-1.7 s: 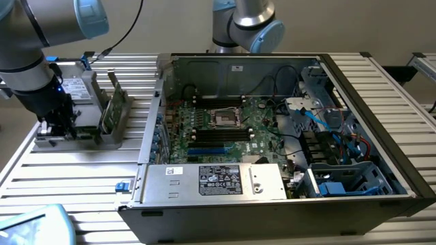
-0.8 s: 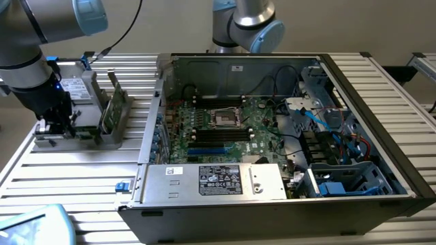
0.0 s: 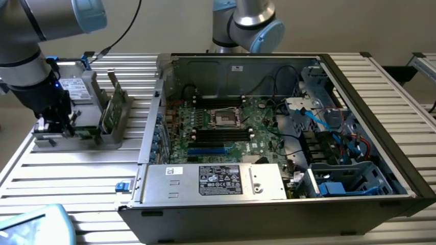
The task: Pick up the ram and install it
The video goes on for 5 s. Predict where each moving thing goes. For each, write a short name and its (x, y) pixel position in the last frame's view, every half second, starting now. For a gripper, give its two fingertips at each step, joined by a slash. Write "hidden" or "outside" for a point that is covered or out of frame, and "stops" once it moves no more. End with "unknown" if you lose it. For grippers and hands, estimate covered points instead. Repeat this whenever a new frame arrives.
green RAM stick: (62, 135) (61, 133) (59, 132) (58, 130) (54, 126) (51, 122) (48, 119) (45, 113) (46, 105) (49, 96) (53, 89)
gripper: (69, 133)/(68, 134) (68, 133)/(68, 134) (67, 131)/(67, 132) (65, 128)/(64, 129) (62, 125)/(61, 126) (59, 121)/(59, 123) (57, 118)/(57, 119) (54, 111)/(53, 112) (55, 103)/(55, 104) (59, 95)/(59, 96) (64, 86)/(64, 88)

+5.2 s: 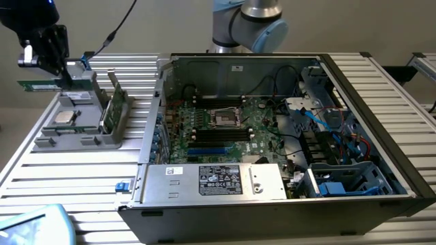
green RAM stick: (55, 86) (60, 78) (65, 72) (71, 66) (78, 60) (86, 56) (94, 53) (103, 50) (113, 49) (124, 49) (135, 48)
gripper: (67, 83)/(66, 84) (72, 76)/(72, 77) (77, 69)/(77, 70) (82, 64)/(82, 65) (91, 59)/(91, 60) (101, 53)/(100, 54) (108, 50)/(108, 51) (117, 49)/(117, 50) (127, 48)/(127, 49) (138, 47)/(137, 48) (149, 47)/(149, 48)

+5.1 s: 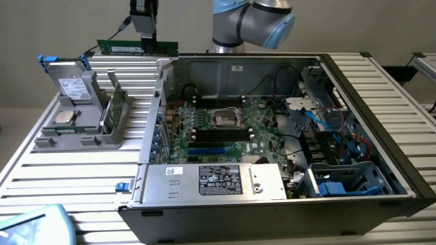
green RAM stick: (138, 48) (150, 47) (163, 47) (176, 47) (188, 46) (201, 46) (211, 46) (217, 46) (221, 47) (223, 50) (225, 53)
gripper: (151, 47)/(151, 48) (163, 46)/(162, 47) (175, 46)/(175, 47) (187, 45)/(188, 46) (200, 45)/(200, 46) (213, 45)/(213, 46) (223, 44)/(223, 46) (228, 44)/(228, 45) (231, 46)/(231, 47) (234, 49)/(235, 50) (237, 53)/(237, 54)

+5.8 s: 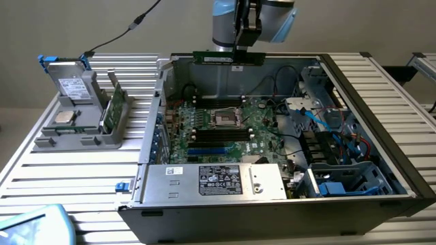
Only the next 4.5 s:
green RAM stick: (229, 59) (230, 61) (230, 64) (230, 66) (230, 67) (230, 67) (229, 67) (229, 67) (228, 71) (227, 75)
gripper: (239, 57)/(239, 58) (239, 60)/(239, 61) (239, 62)/(239, 63) (238, 65)/(238, 66) (238, 66)/(238, 67) (238, 66)/(238, 67) (238, 66)/(238, 67) (238, 66)/(238, 67) (237, 70)/(237, 71) (236, 74)/(236, 75)

